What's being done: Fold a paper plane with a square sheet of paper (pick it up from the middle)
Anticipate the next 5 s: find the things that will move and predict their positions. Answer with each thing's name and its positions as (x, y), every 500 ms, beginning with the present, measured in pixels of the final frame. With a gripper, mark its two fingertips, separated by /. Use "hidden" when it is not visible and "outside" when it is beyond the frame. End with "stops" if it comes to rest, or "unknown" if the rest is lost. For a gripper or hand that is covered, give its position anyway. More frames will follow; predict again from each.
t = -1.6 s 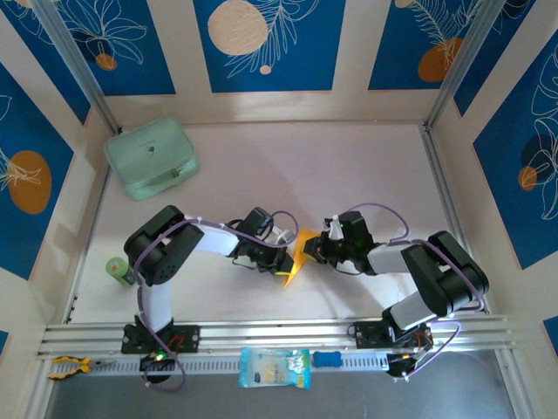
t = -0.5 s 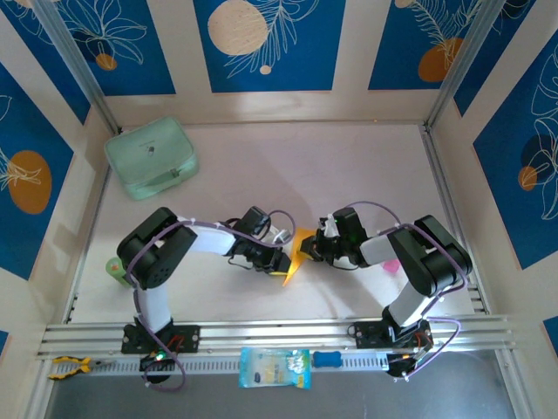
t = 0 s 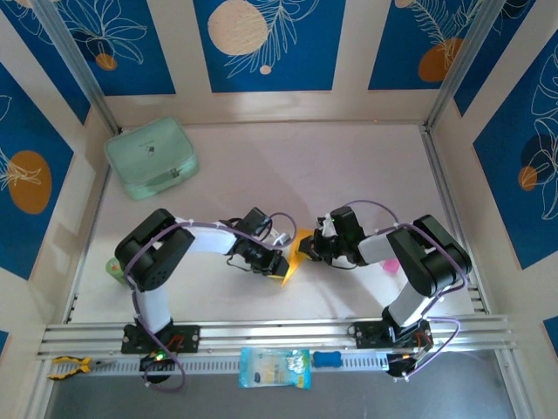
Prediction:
robot's left gripper: (286, 278)/(288, 278) (284, 280)/(285, 280) (282, 282)/(284, 282) (280, 285)/(280, 285) (273, 286)/(278, 287) (290, 266)/(290, 266) (296, 271)/(296, 272) (286, 276)/(287, 276) (277, 283)/(278, 284) (272, 280)/(272, 280) (291, 263)/(294, 263)

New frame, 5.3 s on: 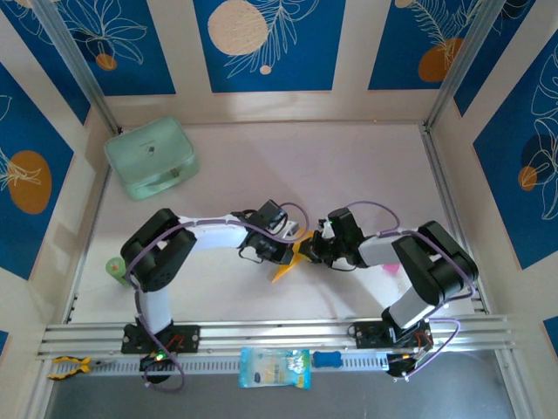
robot's left gripper: (289, 262)/(290, 262) (290, 266)/(290, 267) (289, 269)/(290, 269) (290, 268)/(290, 268) (290, 268)/(290, 269) (290, 268)/(290, 269) (290, 269)/(290, 269) (290, 266)/(292, 267) (295, 272)/(296, 272) stops
robot's right gripper: (299, 251)/(299, 252) (311, 244)/(312, 245) (301, 256)/(301, 256) (304, 252)/(305, 252) (322, 243)/(322, 243) (317, 237)/(318, 237) (317, 249)/(317, 249) (318, 248)/(318, 248) (318, 248)/(318, 248) (313, 247)/(314, 247) (311, 253)/(311, 253)

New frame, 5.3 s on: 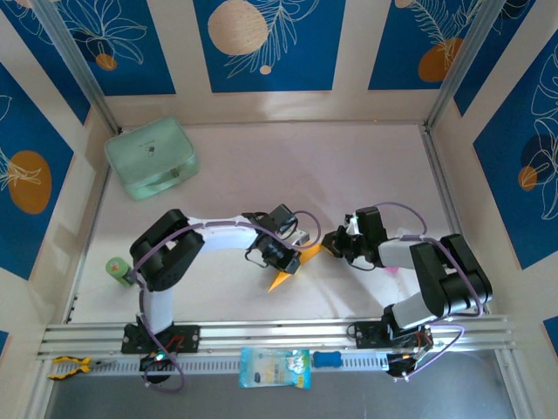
robot's left gripper: (295, 273)/(295, 273) (295, 272)/(295, 272) (292, 272)/(294, 273) (280, 278)/(282, 279) (280, 279)/(280, 279) (280, 279)/(280, 279) (280, 278)/(280, 278) (279, 278)/(279, 278) (274, 263)/(279, 265) (268, 259)/(274, 259) (271, 265)/(277, 265)
robot's right gripper: (321, 243)/(322, 244) (304, 249)/(305, 249) (303, 253)/(303, 253) (303, 252)/(303, 252) (305, 251)/(305, 251) (294, 258)/(294, 258) (288, 267)/(288, 267) (289, 269)/(289, 269) (303, 259)/(306, 260) (303, 267)/(306, 269) (296, 267)/(300, 269)

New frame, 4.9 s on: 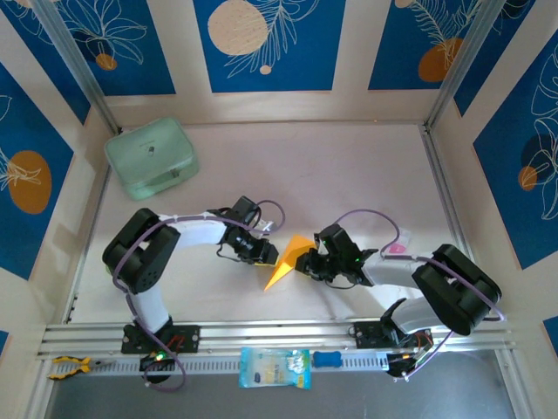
orange folded paper plane: (291, 257) (291, 257) (292, 257) (291, 255) (281, 250) (265, 244) (253, 239) (254, 241) (255, 242) stops
robot's left gripper: (270, 264)/(276, 264) (273, 266)/(277, 266) (276, 271)/(281, 271) (281, 273)/(284, 273) (264, 250)/(265, 251) (247, 252)/(248, 252) (246, 253)/(249, 254) (247, 255)/(251, 255) (248, 256)/(252, 257) stops

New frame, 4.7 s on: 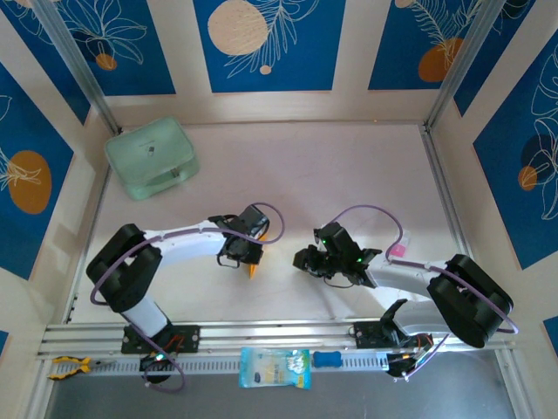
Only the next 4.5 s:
robot's left gripper: (251, 256)/(255, 257) (252, 256)/(256, 258) (251, 257)/(257, 259) (252, 256)/(262, 257) (253, 256)/(266, 257) (253, 253)/(267, 253) (230, 231)/(254, 232) (171, 197)/(203, 198) (163, 203)/(193, 204) (159, 203)/(189, 202)
robot's right gripper: (295, 262)/(299, 264) (294, 261)/(298, 263) (295, 260)/(299, 262) (299, 257)/(303, 259) (308, 258)/(313, 260) (315, 258)/(319, 260) (333, 226)/(347, 232) (358, 208)/(379, 210) (352, 204)/(378, 203) (352, 196)/(380, 195)

